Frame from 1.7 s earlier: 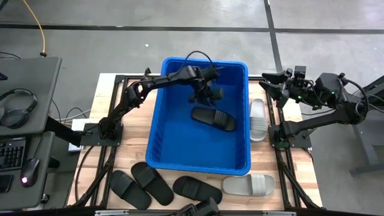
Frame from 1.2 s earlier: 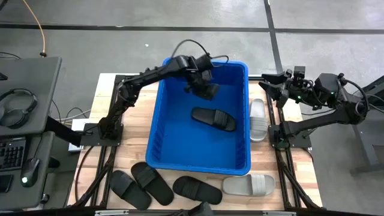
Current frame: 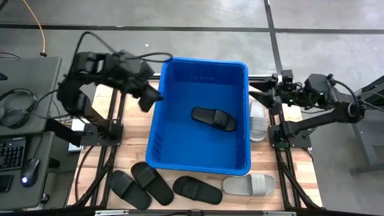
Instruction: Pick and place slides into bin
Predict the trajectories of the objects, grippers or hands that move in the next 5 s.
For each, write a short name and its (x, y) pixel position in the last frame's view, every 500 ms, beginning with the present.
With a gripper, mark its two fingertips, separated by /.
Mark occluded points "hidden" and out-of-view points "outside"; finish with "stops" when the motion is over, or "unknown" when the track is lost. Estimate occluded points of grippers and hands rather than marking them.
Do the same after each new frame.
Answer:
robot's left gripper: (160, 95)/(162, 99) (146, 117)/(146, 119) (123, 160)/(123, 160) (121, 179)/(121, 179) (131, 188)/(131, 188) (132, 193)/(134, 195) (116, 197)/(125, 202) (123, 194)/(131, 200) (122, 191)/(127, 195) (121, 190)/(126, 194) (120, 185)/(125, 189)
robot's right gripper: (248, 92)/(248, 84) (245, 94)/(245, 86) (245, 94)/(245, 86) (244, 96)/(245, 87) (244, 97)/(245, 88) (243, 99)/(245, 89) (243, 97)/(245, 88) (240, 98)/(242, 90) (236, 101)/(238, 93) stops

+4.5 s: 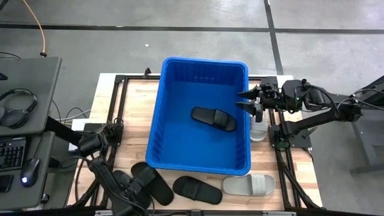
black slide sandal: (130, 190) (130, 190) (131, 190) (132, 199) (135, 208) (144, 214) (147, 210) (145, 186) (153, 139) (157, 102) (159, 84)
robot's left gripper: (121, 190)/(126, 194) (120, 185)/(125, 189) (122, 186)/(123, 187) (121, 198)/(122, 198) (133, 205)/(133, 205) (145, 213)/(145, 213) (147, 199)/(147, 199) (149, 168)/(149, 168) (155, 121)/(155, 121) (159, 83)/(159, 83) (158, 62)/(158, 62)
robot's right gripper: (235, 103)/(237, 95) (235, 103)/(237, 95) (235, 104)/(237, 96) (235, 103)/(237, 95) (235, 102)/(238, 94) (235, 102)/(237, 94) (235, 102)/(236, 95) (235, 103)/(236, 95) (237, 104)/(235, 94) (240, 91)/(236, 81) (228, 68)/(223, 57)

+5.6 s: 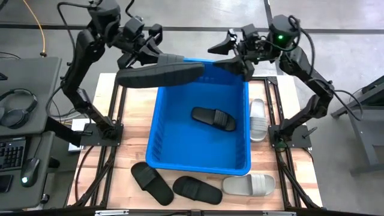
black slide sandal: (160, 73) (166, 71) (171, 69) (176, 67) (176, 67) (192, 57) (208, 49) (216, 47) (215, 48) (210, 49) (206, 51)
robot's left gripper: (167, 61)/(167, 61) (175, 58)/(175, 58) (181, 60)/(181, 60) (182, 57)/(182, 57) (182, 57)/(181, 58) (181, 52)/(179, 55) (174, 30)/(171, 35) (172, 36)/(170, 34) (172, 37)/(171, 32) (173, 43)/(173, 38) (174, 44)/(172, 37)
robot's right gripper: (214, 65)/(209, 54) (217, 71)/(210, 59) (215, 67)/(209, 55) (209, 69)/(203, 57) (207, 65)/(206, 63) (220, 58)/(220, 58) (240, 54)/(240, 54) (237, 57)/(237, 57) (236, 59)/(236, 58) (234, 62)/(234, 61) (230, 63)/(230, 63)

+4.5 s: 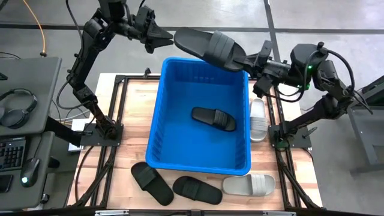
black slide sandal: (210, 49) (206, 51) (202, 52) (200, 53) (201, 54) (203, 56) (205, 59) (204, 61) (198, 62) (195, 62) (206, 70)
robot's left gripper: (173, 43)/(173, 38) (174, 44)/(172, 37) (175, 46)/(172, 36) (175, 43)/(173, 36) (175, 41)/(175, 39) (176, 40)/(176, 38) (178, 40)/(178, 39) (189, 53)/(190, 52) (187, 58)/(188, 57) (173, 54)/(174, 54) (190, 66)/(191, 65)
robot's right gripper: (234, 62)/(234, 61) (230, 63)/(230, 63) (227, 64)/(227, 64) (226, 64)/(226, 64) (226, 64)/(226, 63) (226, 66)/(226, 60) (249, 60)/(254, 48) (261, 61)/(268, 48) (259, 67)/(264, 54) (258, 73)/(262, 60) (257, 78)/(260, 65)

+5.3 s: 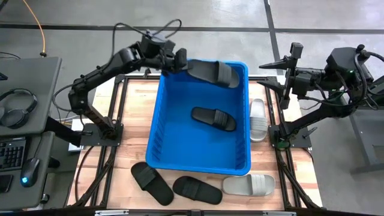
black slide sandal: (212, 73) (210, 74) (211, 81) (211, 85) (211, 90) (213, 89) (214, 91) (214, 94) (210, 96) (206, 96) (206, 96)
robot's left gripper: (192, 67)/(193, 66) (193, 72)/(194, 71) (195, 75)/(197, 74) (197, 79)/(198, 79) (199, 84)/(200, 84) (201, 84)/(204, 83) (201, 82)/(204, 80) (198, 85)/(206, 80) (201, 85)/(206, 82) (194, 79)/(199, 78) (201, 88)/(206, 87)

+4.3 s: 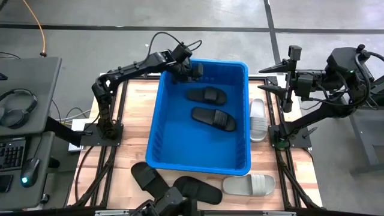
robot's left gripper: (194, 81)/(199, 80) (195, 83)/(200, 82) (202, 94)/(206, 93) (206, 92)/(209, 92) (219, 88)/(222, 87) (206, 93)/(208, 93) (179, 66)/(182, 68) (169, 68)/(171, 70) (170, 76)/(172, 79) (169, 77)/(170, 80) (168, 78)/(170, 82)
robot's right gripper: (258, 86)/(259, 73) (258, 87)/(259, 74) (258, 87)/(259, 73) (258, 87)/(259, 73) (258, 86)/(259, 73) (244, 78)/(247, 67) (224, 78)/(227, 72) (205, 92)/(211, 88) (204, 93)/(210, 90) stops

